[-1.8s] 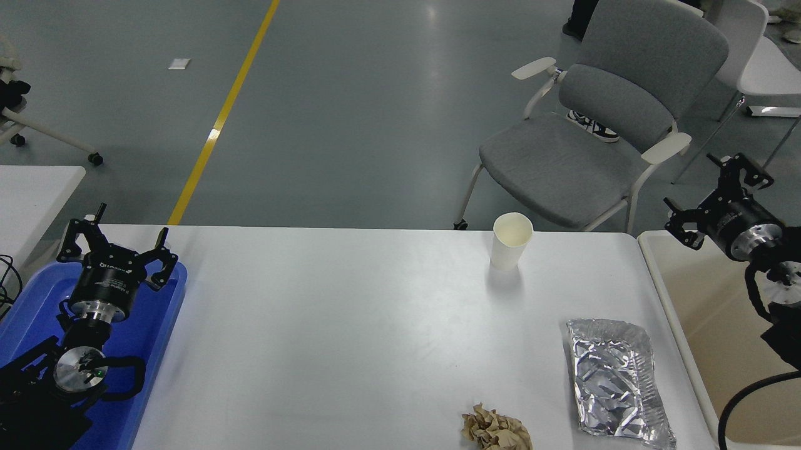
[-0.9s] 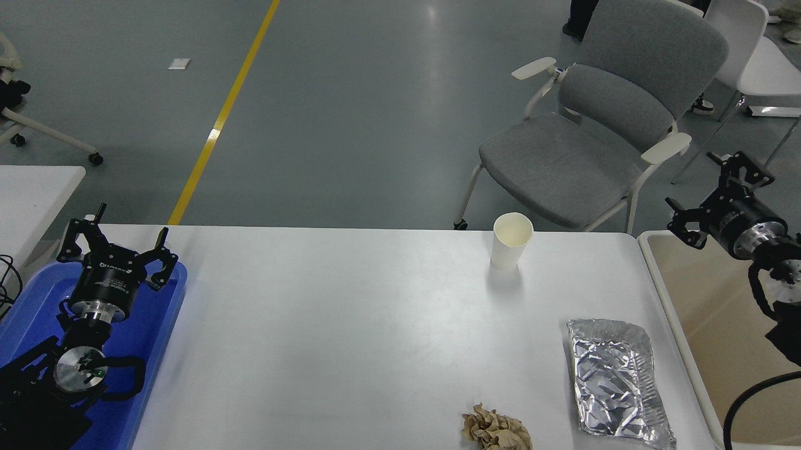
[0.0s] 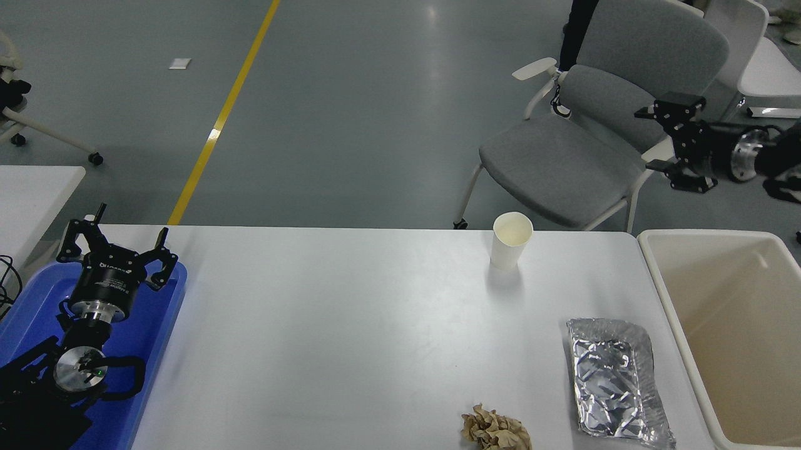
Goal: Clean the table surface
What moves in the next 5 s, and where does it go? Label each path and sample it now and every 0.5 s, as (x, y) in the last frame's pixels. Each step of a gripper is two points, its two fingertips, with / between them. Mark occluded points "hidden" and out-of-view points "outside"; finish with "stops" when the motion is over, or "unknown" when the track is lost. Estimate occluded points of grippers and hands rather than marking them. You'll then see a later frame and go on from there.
right gripper: (647, 165)/(636, 114) (605, 180)/(567, 147) (542, 213)/(514, 198) (521, 230)/(501, 223) (524, 236)/(507, 231) (523, 238)/(509, 233) (524, 236)/(516, 233) (528, 241)/(521, 239) (530, 247)/(522, 245) (530, 249)/(522, 247) (525, 242)/(517, 239)

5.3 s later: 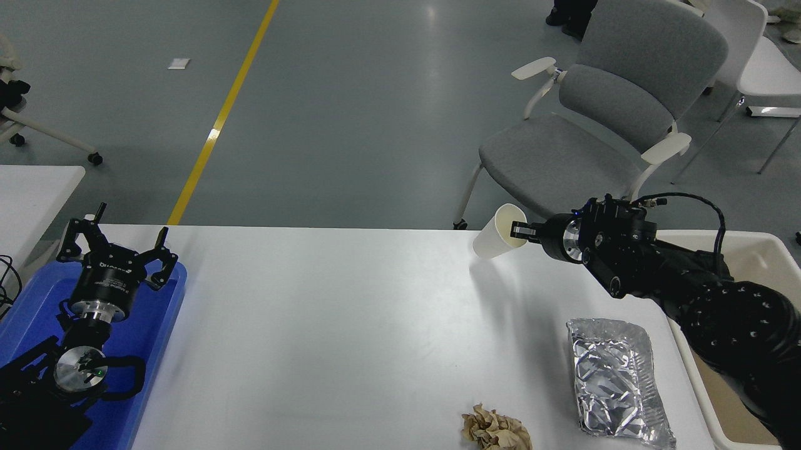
white paper cup: (501, 231) (532, 185) (588, 155) (642, 142) (715, 189) (767, 242) (788, 285) (770, 315) (759, 326) (752, 332) hidden
right gripper: (519, 234)/(512, 230) (555, 192)/(550, 185) (615, 165)/(610, 160) (670, 154)/(665, 149) (738, 202)/(733, 199) (783, 246)/(778, 243) outside (782, 314)/(777, 306) (761, 323)/(756, 316) (763, 353)/(753, 317) (765, 370)/(755, 300)

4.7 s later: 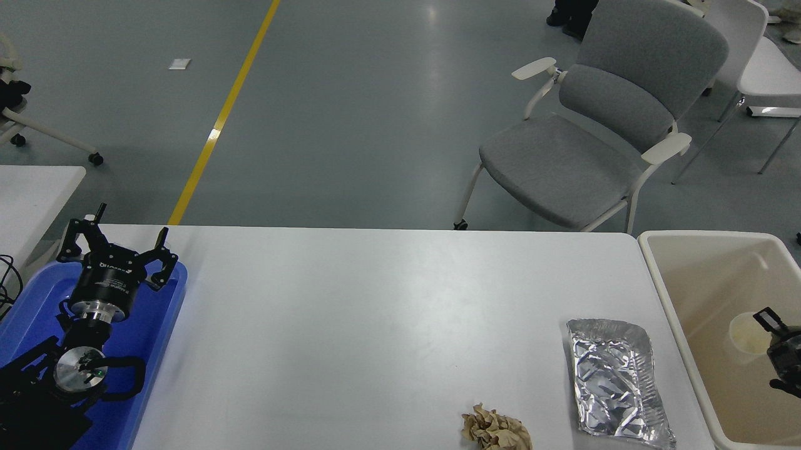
right gripper: (771, 382)/(755, 315) (761, 362)/(755, 289) (756, 301)/(752, 226) (684, 238)/(692, 175) (622, 178)/(643, 124) (615, 136)/(658, 84) (600, 171)/(647, 129) (599, 190)/(645, 151) (637, 185)/(679, 140) (693, 215)/(700, 161) (732, 250)/(701, 210)

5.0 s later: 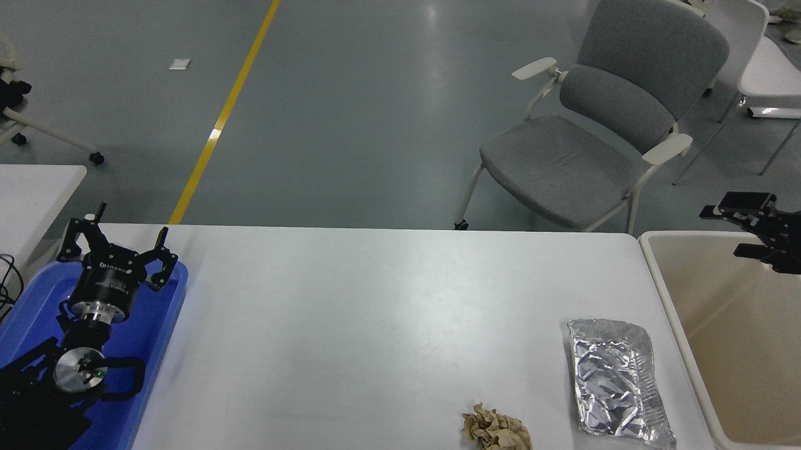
aluminium foil tray: (617, 381) (617, 381) (617, 381) (617, 381) (617, 381) (617, 381) (632, 396) (628, 387) (610, 367) (592, 333) (611, 285)
right gripper: (735, 252)/(701, 214) (682, 309)/(657, 306) (672, 364)/(654, 362) (658, 377)/(642, 373) (643, 389)/(626, 386) (637, 392)/(623, 389) (643, 401)/(632, 397) (639, 390)/(629, 386) (628, 368)/(619, 364) (615, 333)/(605, 329) (635, 290)/(626, 283)

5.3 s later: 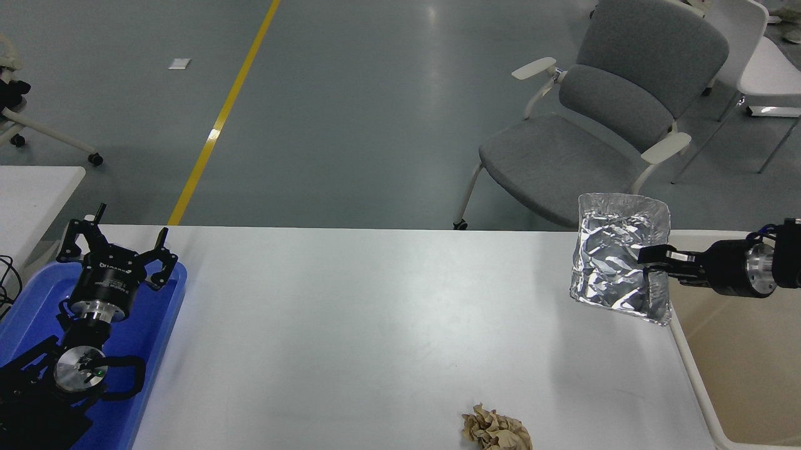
aluminium foil tray: (622, 256) (670, 228) (727, 209) (756, 243) (778, 286) (772, 307) (757, 318) (748, 325) hidden hidden hidden
right gripper: (647, 265)/(640, 255) (689, 248)/(688, 233) (740, 239)/(742, 222) (778, 273)/(781, 256) outside (796, 326)/(799, 312) (781, 334)/(781, 321) (771, 342)/(770, 329) (765, 337)/(763, 326) (759, 301)/(768, 273) (757, 252)/(778, 199)

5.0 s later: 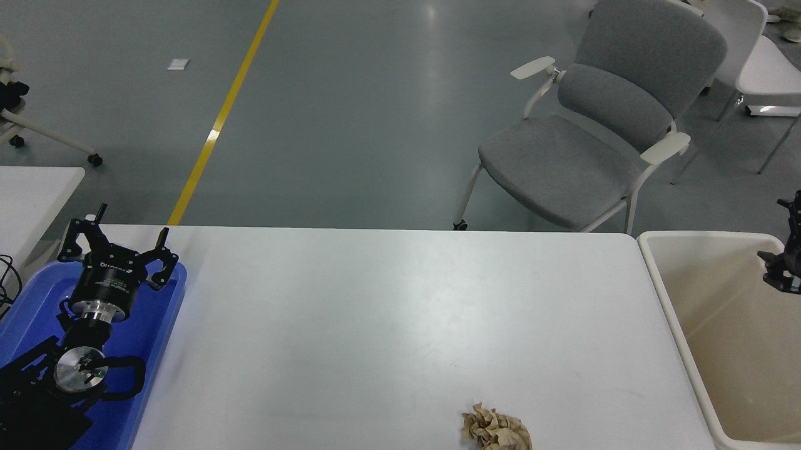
right gripper: (758, 254)/(778, 201) (703, 173)/(740, 121) (653, 169)/(699, 121) (631, 197)/(678, 156) (642, 201)/(678, 155) (647, 193)/(653, 142) (588, 209)/(560, 178) (516, 270)/(497, 272) (493, 341)/(476, 351) (488, 406)/(473, 416) (492, 426)/(477, 436)

